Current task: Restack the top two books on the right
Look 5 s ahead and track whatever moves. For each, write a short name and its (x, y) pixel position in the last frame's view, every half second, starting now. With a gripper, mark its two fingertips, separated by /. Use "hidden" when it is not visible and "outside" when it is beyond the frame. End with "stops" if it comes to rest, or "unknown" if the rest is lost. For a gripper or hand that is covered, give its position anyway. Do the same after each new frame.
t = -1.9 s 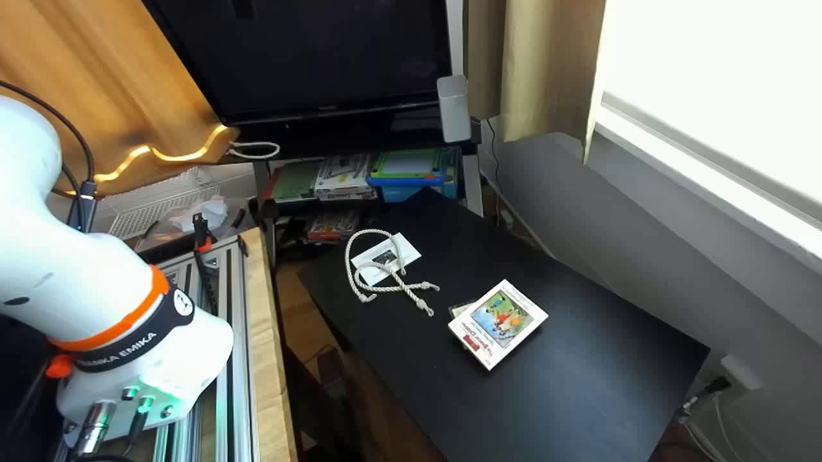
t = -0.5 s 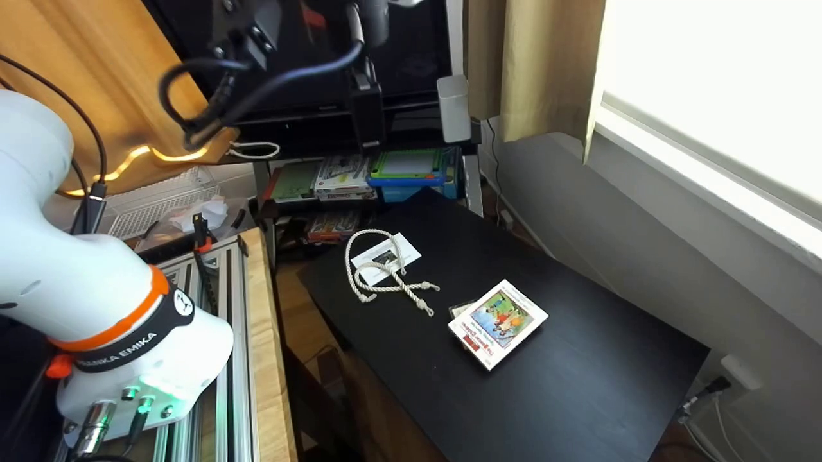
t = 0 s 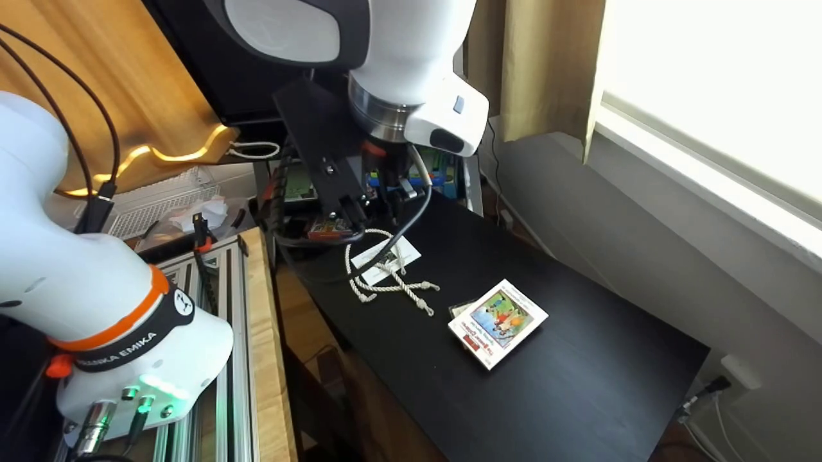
gripper: (394, 223)/(367, 176) (396, 225)/(369, 177) (401, 237)/(375, 188) (425, 292)/(400, 242) (463, 310)/(432, 268) (482, 324)/(451, 287) (487, 326)/(457, 288) (493, 344)/(467, 308) (489, 359)/(468, 325) (503, 374)/(482, 339) (501, 371)/(483, 336)

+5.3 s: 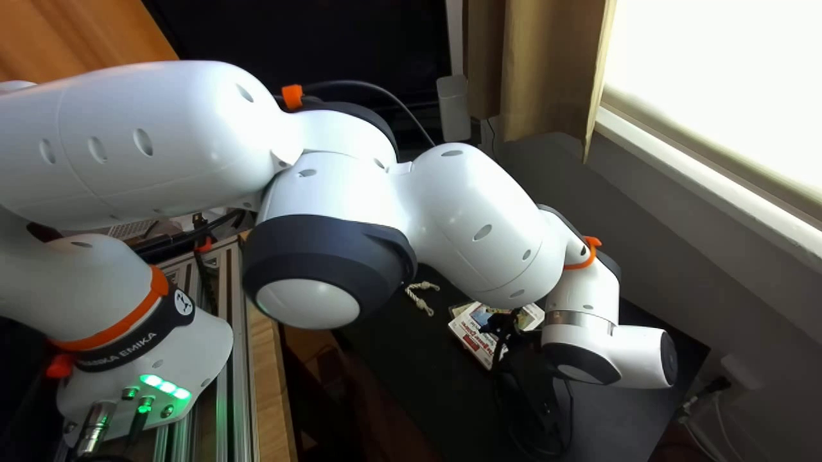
gripper: (500, 369)/(482, 334) (492, 366)/(475, 331) (480, 361)/(469, 336) (473, 359)/(469, 348) (487, 361)/(477, 328) (503, 342)/(489, 304) (506, 326)/(492, 296) (511, 320)/(505, 311) (516, 320)/(514, 319) (524, 337)/(523, 336) (531, 358)/(530, 357)

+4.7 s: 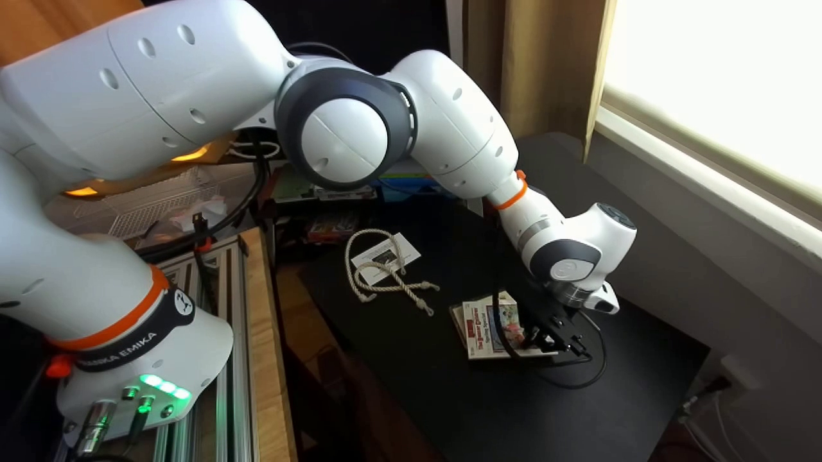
white book with colorful illustration: (509, 326) (510, 327) (510, 327) (510, 328) (513, 346) (515, 352) (515, 352) (515, 352) (515, 352) (519, 358) (523, 366)
gripper: (528, 350)/(526, 348) (538, 356)/(537, 354) (525, 331)/(524, 330) (503, 313)/(501, 311) (502, 330)/(500, 329) (506, 355)/(504, 354) (506, 344)/(505, 343) (507, 324)/(505, 322) (500, 309)/(498, 308) (501, 316)/(499, 315) (507, 330)/(506, 329)

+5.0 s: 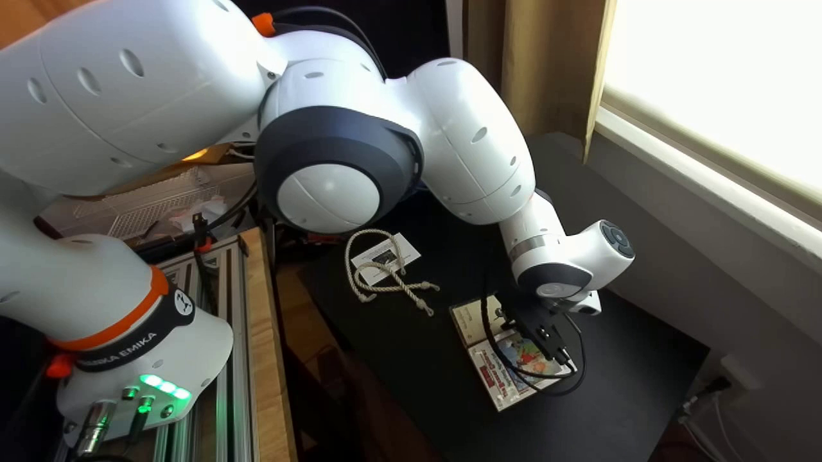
gripper: (507, 330)/(506, 329) (511, 342)/(509, 340) (518, 346)/(507, 331) (528, 341)/(504, 310) (537, 335)/(510, 305) (539, 329)/(507, 304) (542, 324)/(509, 305) (541, 325)/(507, 308) (550, 322)/(514, 311) (552, 325)/(515, 315) (560, 329)/(522, 320)

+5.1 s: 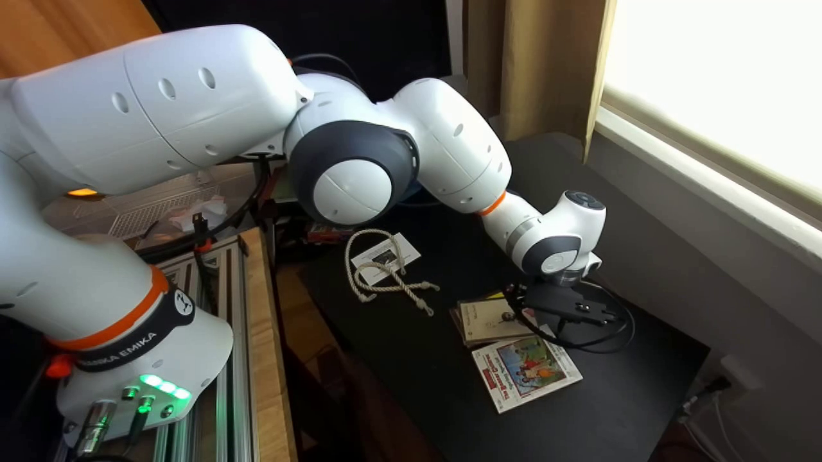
gripper: (560, 329)/(522, 320) (567, 338)/(527, 327) (566, 334)/(527, 324) (560, 318)/(522, 307) (546, 319)/(511, 304) (548, 318)/(513, 303) (558, 315)/(522, 304) (551, 310)/(516, 303) (547, 311)/(513, 306) (547, 311)/(512, 306) (540, 313)/(507, 307)

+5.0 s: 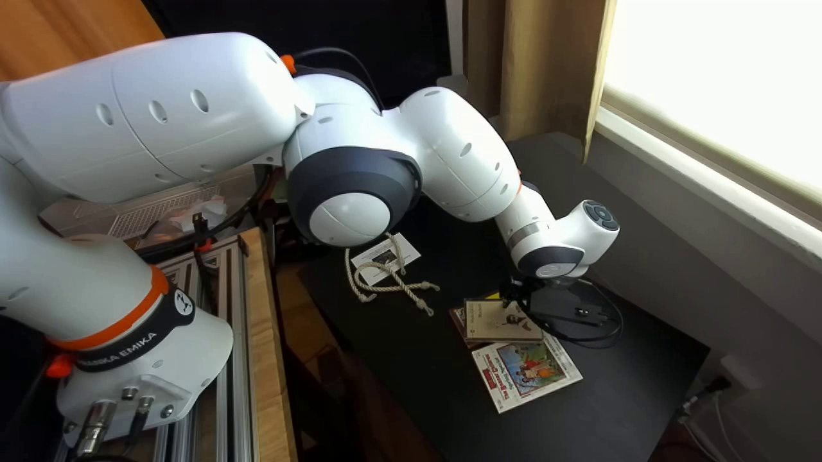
beige book: (503, 321) (505, 321) (507, 321) (510, 323) (519, 332) (527, 342) (534, 358) stops
gripper: (540, 313)/(507, 307) (536, 313)/(520, 309) (535, 311)/(527, 310) (544, 313)/(537, 312) (553, 317)/(545, 316) (557, 324)/(550, 324) (564, 337)/(556, 338) (561, 336)/(555, 338) (557, 334)/(550, 336) (570, 327)/(550, 333) (592, 302)/(553, 307)

